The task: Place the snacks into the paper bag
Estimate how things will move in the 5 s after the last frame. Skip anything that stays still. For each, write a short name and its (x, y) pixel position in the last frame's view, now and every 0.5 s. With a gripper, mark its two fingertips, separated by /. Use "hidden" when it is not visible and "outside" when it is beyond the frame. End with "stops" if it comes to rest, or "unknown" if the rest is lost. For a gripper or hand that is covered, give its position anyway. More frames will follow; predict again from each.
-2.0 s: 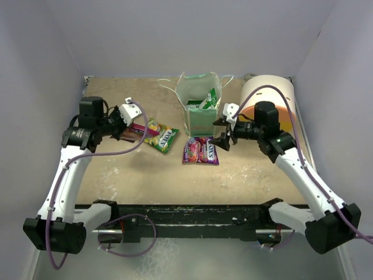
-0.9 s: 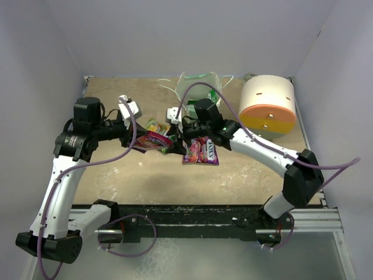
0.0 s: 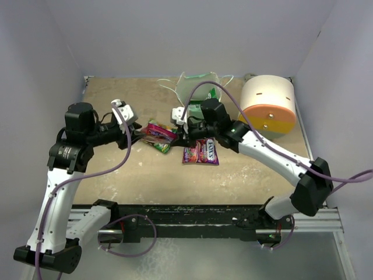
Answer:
pink-red candy packet: (159, 134) (183, 102) (194, 96) (201, 90) (197, 95) (190, 108) stops
robot's left gripper: (142, 126)/(147, 134) (125, 119)/(141, 139) (123, 119)/(140, 139) (123, 120)/(139, 139) (124, 120)/(140, 139) (124, 120)/(140, 140) (123, 120)/(139, 138) (118, 127)/(136, 142) (118, 129)/(135, 144) stops
robot's right gripper: (170, 143)/(170, 142) (197, 115)/(198, 114) (214, 102)/(215, 102) (211, 104)/(212, 104) (209, 108)/(210, 106) (206, 99)/(212, 94) (208, 114)/(213, 105) (198, 163)/(198, 150) (198, 162)/(198, 148) (200, 163)/(201, 150) (200, 157)/(200, 156)

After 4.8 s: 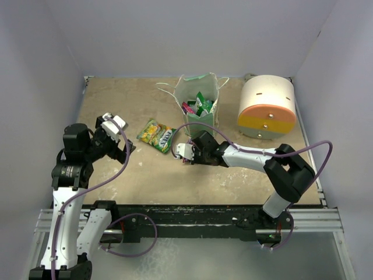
purple candy packet: (199, 152) (199, 155) (186, 147) (180, 128) (187, 96) (191, 85) (194, 86) (195, 89) (198, 92) (199, 95) (201, 101)
robot's left gripper: (118, 131)/(135, 146) (118, 130)/(136, 146) (118, 131)/(135, 146) (111, 129)/(130, 142) stops
robot's right gripper: (201, 159)/(201, 155) (200, 160)/(200, 159) (186, 152)/(186, 151) (181, 133)/(181, 132) (198, 91)/(198, 91) (195, 89)/(195, 89) (199, 88)/(199, 87) (203, 91)/(203, 90) (205, 92)/(206, 92) (207, 93)/(207, 93) (207, 94)/(208, 90)

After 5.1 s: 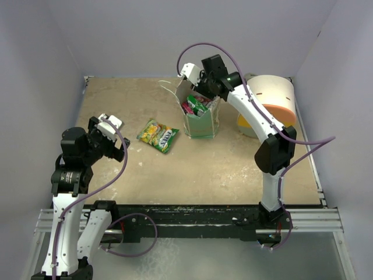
robot's left gripper: (110, 129)/(130, 142) (110, 129)/(130, 142) (111, 129)/(129, 143) (117, 131)/(133, 145) (124, 136)/(138, 149) (134, 134)/(146, 144) (140, 131)/(149, 139) (143, 134)/(148, 138) (144, 139)/(144, 139) (139, 136)/(139, 136) (144, 136)/(144, 136)
robot's right gripper: (206, 93)/(209, 87) (204, 93)/(209, 83) (204, 86)/(215, 71) (210, 117)/(224, 96) (223, 129)/(239, 110) (231, 130)/(249, 114) (231, 130)/(249, 114) (233, 129)/(250, 114) (231, 131)/(248, 114) (226, 127)/(238, 107) (198, 124)/(203, 100)

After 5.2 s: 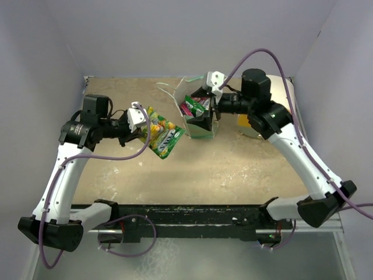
green and yellow candy packet: (161, 133) (165, 138) (165, 142) (171, 137) (192, 101) (197, 74) (194, 79) (193, 81) (194, 81) (194, 92) (197, 97)
robot's left gripper: (145, 134)/(145, 134) (147, 135)/(147, 135) (148, 139)/(148, 139) (147, 137)/(149, 147) (133, 127)/(144, 151) (129, 124)/(142, 146) stops
robot's right gripper: (186, 121)/(190, 96) (162, 134)/(163, 113) (156, 130)/(156, 123) (158, 129)/(158, 129) (194, 83)/(194, 82) (195, 60)/(195, 59) (188, 69)/(188, 69) (186, 69)/(186, 69) (188, 68)/(188, 67) (193, 86)/(193, 84) (201, 81)/(202, 73)

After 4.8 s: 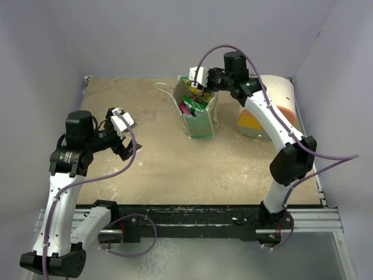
green and yellow candy packet: (197, 94) (196, 102) stops
robot's left gripper: (129, 125)/(142, 145) (129, 125)/(142, 145) (122, 120)/(138, 138) (104, 113)/(125, 125) (96, 109)/(120, 119) (97, 106)/(121, 115) (86, 109)/(112, 115) (91, 110)/(117, 117) (86, 115)/(112, 120) (88, 116)/(114, 122) (89, 116)/(115, 122)
robot's right gripper: (199, 82)/(200, 76) (199, 85)/(202, 71) (198, 89)/(204, 73) (210, 85)/(223, 67) (231, 102)/(252, 87) (255, 104)/(281, 95) (256, 112)/(282, 106) (258, 119)/(283, 113) (260, 119)/(286, 113) (263, 119)/(290, 113) (267, 118)/(294, 114)

